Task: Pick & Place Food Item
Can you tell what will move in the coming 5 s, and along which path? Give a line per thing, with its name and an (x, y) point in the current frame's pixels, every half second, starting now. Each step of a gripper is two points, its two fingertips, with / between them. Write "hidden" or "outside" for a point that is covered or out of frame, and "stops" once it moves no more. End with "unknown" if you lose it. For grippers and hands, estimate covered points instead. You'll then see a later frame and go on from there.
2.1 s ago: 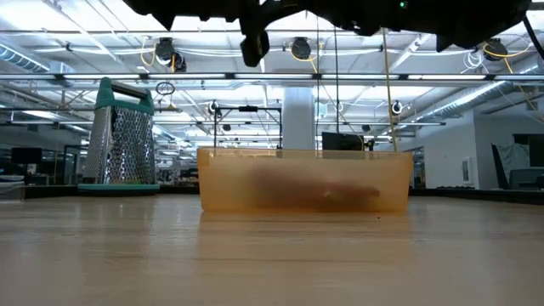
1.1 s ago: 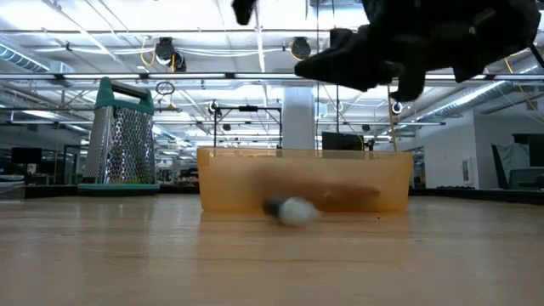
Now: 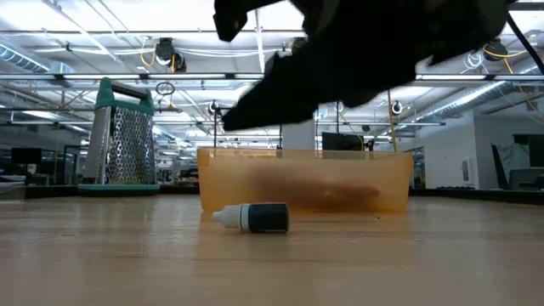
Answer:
small dark dropper bottle with white cap: (252, 218) (251, 217) (250, 217) (257, 173) (277, 115) (301, 134) hidden hidden hidden hidden hidden
robot's left gripper: outside outside outside outside outside (187, 47)/(178, 12) (158, 121)/(163, 99) (159, 122)/(163, 101) (24, 167)/(4, 135) outside outside
robot's right gripper: (258, 93)/(235, 118) (275, 190)/(267, 189) (275, 223)/(265, 221) (275, 212)/(272, 211) (283, 98)/(283, 98) (306, 135)/(308, 134) (320, 159)/(323, 159) (323, 167)/(327, 165) (315, 110)/(320, 112) (315, 76)/(315, 80) (316, 77)/(316, 81)

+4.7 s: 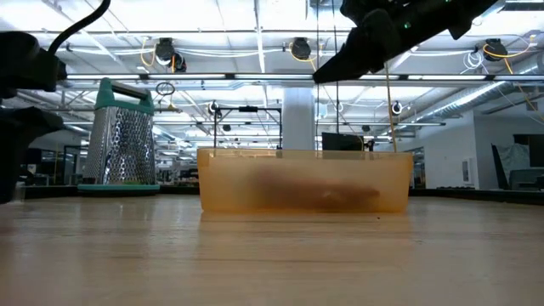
small dark dropper bottle with white cap: hidden (0, 208) (0, 210) (0, 211) (0, 211) (0, 212) (0, 212) (69, 157) (200, 59) (242, 33) (247, 33)
robot's left gripper: (1, 203)/outside (11, 218)/outside (29, 212)/outside (6, 217)/outside outside outside outside (79, 175)/(73, 171) (226, 51)/(228, 46) (256, 21)/(257, 15) (260, 25)/(261, 18)
robot's right gripper: (316, 75)/(316, 79) (316, 77)/(316, 81) (316, 77)/(316, 81) (319, 81)/(318, 84) (319, 81)/(318, 85) (319, 81)/(318, 85) (319, 81)/(318, 85) (315, 75)/(315, 79) (292, 70)/(292, 76) (252, 45)/(255, 56) (248, 30)/(249, 42)

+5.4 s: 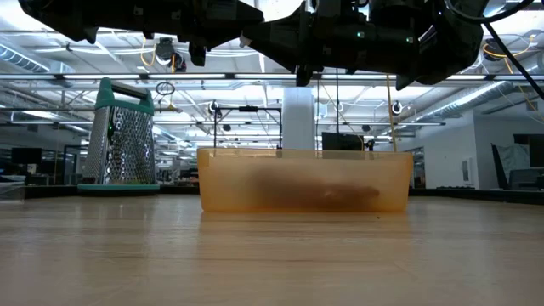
small dark dropper bottle with white cap: (250, 32) (250, 34) (253, 53) hidden hidden hidden hidden hidden hidden hidden hidden
robot's left gripper: (261, 23)/(262, 16) (258, 32)/(262, 17) (257, 11)/outside (182, 55)/(187, 41) (150, 104)/(159, 90) (151, 90)/(157, 75) (126, 72)/(120, 56) (129, 78)/(117, 61) stops
robot's right gripper: (249, 35)/(249, 39) (249, 37)/(249, 41) (251, 59)/(252, 62) (309, 101)/(311, 103) (329, 152)/(332, 153) (328, 144)/(337, 149) (370, 100)/(376, 107) (405, 88)/(403, 98) (414, 87)/(410, 98) (422, 90)/(413, 102) (422, 89)/(413, 103)

